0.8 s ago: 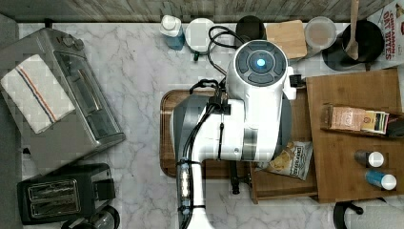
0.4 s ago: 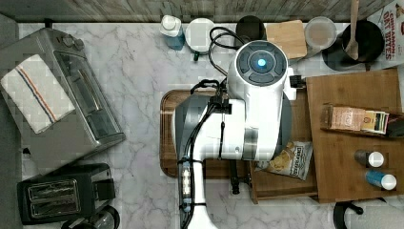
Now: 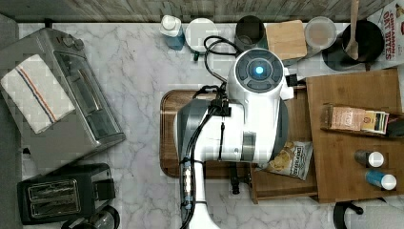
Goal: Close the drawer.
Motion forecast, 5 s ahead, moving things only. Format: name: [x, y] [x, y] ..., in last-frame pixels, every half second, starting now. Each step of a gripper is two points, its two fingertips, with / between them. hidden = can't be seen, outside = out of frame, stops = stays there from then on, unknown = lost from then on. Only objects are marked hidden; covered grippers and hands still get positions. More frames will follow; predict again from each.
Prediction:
wooden drawer with black handle: [286, 143] [286, 143] [286, 143] [286, 143] [286, 143] [286, 143] [286, 143] [287, 143] [288, 143] [294, 142] [311, 141]
bag of potato chips: [284, 157] [284, 157] [284, 157] [284, 157] [284, 157] [284, 157] [284, 157] [284, 157] [285, 157] [291, 156] [307, 155]
gripper: [243, 107]/[237, 104] [233, 114]/[228, 111] [220, 125]/[215, 123] [217, 125]/[212, 124] [218, 129]/[213, 128] [212, 134]/[207, 134] [212, 138]/[207, 138] [221, 142]/[215, 142] [224, 142]/[219, 142] [229, 143]/[224, 144] [251, 144]/[246, 145]

